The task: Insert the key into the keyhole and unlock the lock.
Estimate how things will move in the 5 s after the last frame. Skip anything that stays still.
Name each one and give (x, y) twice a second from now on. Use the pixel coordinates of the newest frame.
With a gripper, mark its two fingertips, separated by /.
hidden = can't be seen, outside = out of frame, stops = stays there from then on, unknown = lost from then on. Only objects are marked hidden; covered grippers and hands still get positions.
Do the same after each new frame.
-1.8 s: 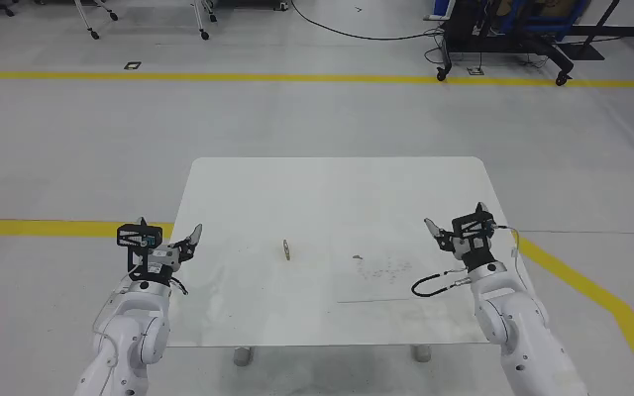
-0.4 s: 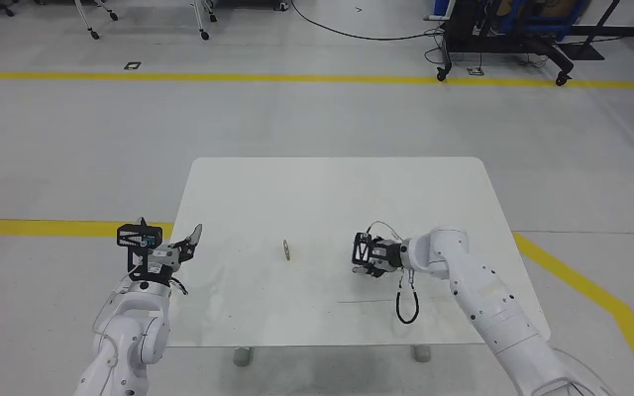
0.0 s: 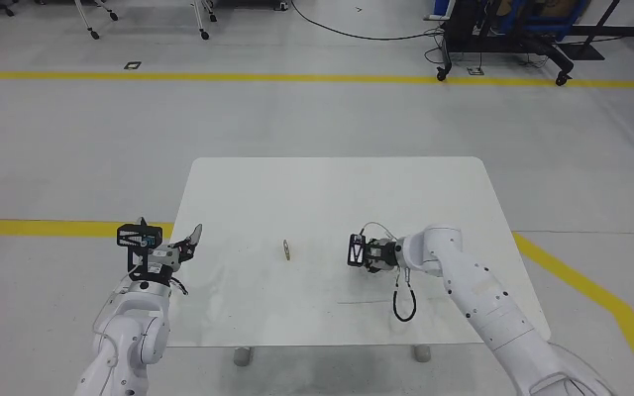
small silver key: (358, 257) (352, 247) (357, 247) (361, 244) (365, 241) (364, 239) (369, 233) (373, 229) (372, 229) (371, 229) (373, 211)
robot's left gripper: (143, 220)/(207, 228) (143, 220)/(207, 228) (143, 220)/(207, 228) (143, 220)/(207, 228) (143, 220)/(207, 228) (191, 204)/(250, 226) (295, 199)/(335, 239) (312, 194)/(348, 233) (308, 195)/(343, 229) (272, 163)/(318, 191) (276, 165)/(321, 194)
robot's right gripper: (353, 258)/(353, 257) (350, 248)/(350, 248) (356, 244)/(356, 244) (361, 242)/(362, 242) (367, 237)/(367, 237) (367, 235)/(367, 235) (373, 229)/(373, 229) (377, 224)/(377, 224) (379, 222)/(379, 222) (375, 224)/(375, 223) (380, 204)/(380, 204)

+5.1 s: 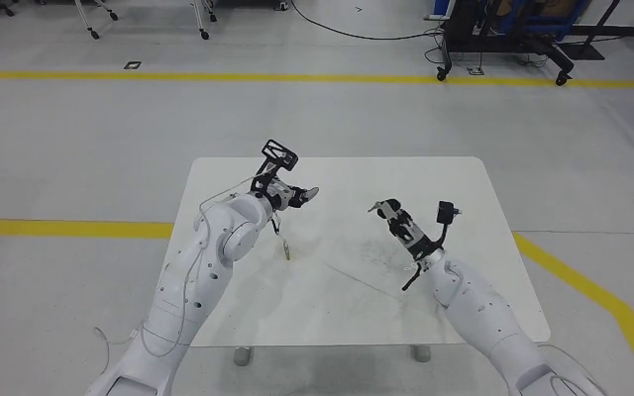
small silver key: (373, 208) (362, 202) (353, 201) (348, 204) (345, 206) (343, 204) (340, 192) (335, 214) (345, 250) stops
robot's left gripper: (276, 165)/(321, 194) (285, 164)/(323, 175) (326, 203)/(334, 197) (338, 208)/(344, 206) (343, 210)/(344, 210) (342, 205)/(342, 205) (338, 195)/(338, 195) (333, 216)/(333, 216) (342, 252)/(342, 252) stops
robot's right gripper: (381, 202)/(381, 202) (378, 199)/(378, 199) (357, 193)/(357, 193) (355, 198)/(355, 198) (351, 199)/(351, 199) (351, 198)/(350, 198) (363, 203)/(345, 203) (366, 224)/(362, 218) (354, 251)/(352, 248) (344, 254)/(343, 252) (342, 255)/(342, 254)

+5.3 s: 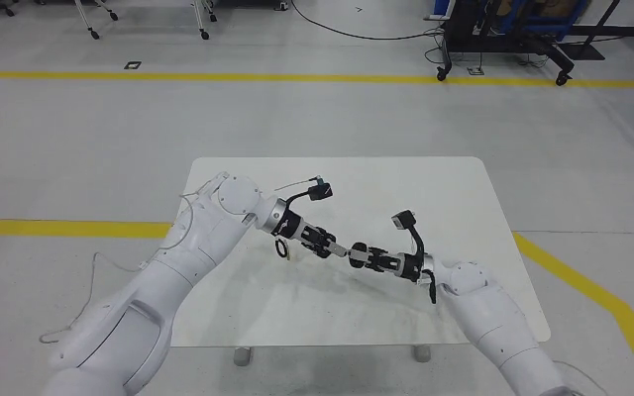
small silver key: (348, 253) (397, 224) (400, 221) (400, 221) (400, 221) (400, 221) (395, 216) (390, 211) (368, 191) (346, 181) (340, 192)
brass padlock: (286, 249) (286, 249) hidden hidden hidden (292, 247) (316, 220) (339, 193) (338, 205) (334, 214) (323, 209)
robot's left gripper: (333, 250)/(346, 254) (302, 215)/(340, 224) (259, 253)/(307, 255) (276, 249)/(303, 250) (289, 249)/(291, 248) (289, 243)/(289, 243) (321, 201)/(322, 201) (337, 190)/(337, 190) (327, 199)/(327, 198) (337, 211)/(337, 211) (331, 201)/(331, 201)
robot's right gripper: (348, 253)/(348, 253) (400, 227)/(400, 227) (404, 225)/(404, 225) (404, 225)/(404, 225) (404, 225)/(404, 225) (404, 225)/(404, 225) (404, 225)/(404, 225) (394, 215)/(394, 215) (370, 182)/(370, 182) (345, 186)/(345, 186) (348, 193)/(348, 193)

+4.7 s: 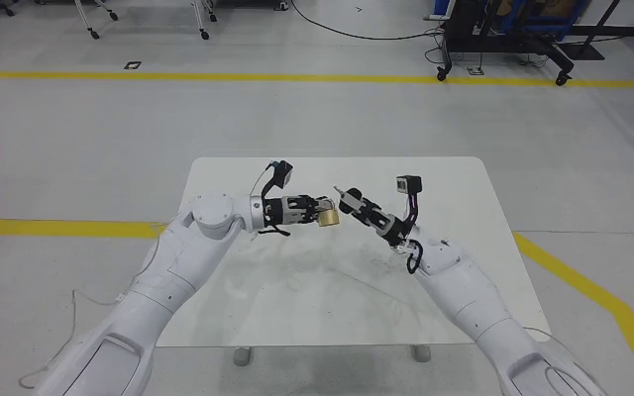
small silver key: (339, 191) (342, 192) (340, 201) (335, 214) (330, 228) (331, 221) (331, 219) (331, 217) (330, 214) (330, 202) (329, 212)
brass padlock: (327, 213) (320, 207) (317, 205) (318, 205) (319, 205) (323, 207) (324, 208) (324, 208) (323, 205) (321, 193) (324, 199)
robot's left gripper: (335, 206)/(335, 206) (331, 201)/(331, 201) (322, 194)/(322, 194) (320, 195)/(320, 194) (323, 199)/(323, 198) (327, 202)/(327, 201) (327, 202)/(327, 202) (329, 203)/(329, 203) (326, 200)/(327, 199) (323, 186)/(323, 185) (330, 191)/(330, 191)
robot's right gripper: (342, 195)/(342, 195) (348, 193)/(348, 193) (357, 197)/(357, 197) (336, 219)/(336, 219) (333, 230)/(333, 230) (330, 224)/(330, 224) (334, 220)/(334, 220) (334, 218)/(334, 218) (333, 204)/(336, 224) (340, 202)/(328, 235) (340, 206)/(327, 227)

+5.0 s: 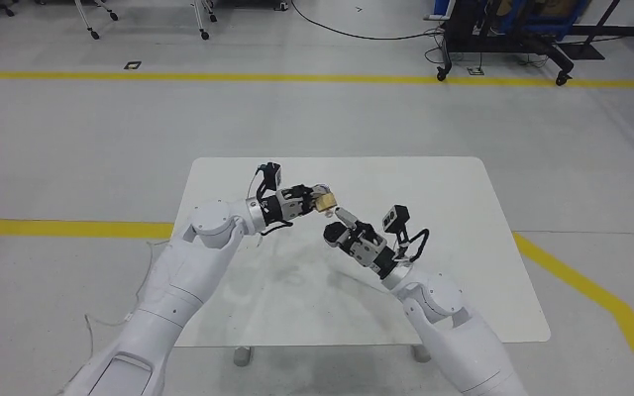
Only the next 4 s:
small silver key: (329, 212) (330, 214) (331, 213) (332, 212) (328, 216) (347, 241) (368, 261) (375, 267) (375, 267)
brass padlock: (324, 199) (326, 202) (326, 201) (326, 199) (324, 202) (342, 228) (362, 260) (371, 281) (371, 281)
robot's left gripper: (330, 191)/(330, 191) (331, 193)/(331, 193) (333, 194)/(333, 194) (331, 188)/(331, 188) (328, 185)/(328, 185) (343, 210)/(343, 210) (367, 244)/(371, 242) (345, 226)/(380, 203) (308, 176)/(347, 178)
robot's right gripper: (340, 206)/(327, 227) (333, 209)/(330, 214) (326, 213)/(326, 213) (332, 210)/(331, 211) (337, 210)/(335, 213) (425, 201)/(386, 233) (434, 200)/(391, 233) (434, 200)/(391, 233) (511, 189)/(435, 204)

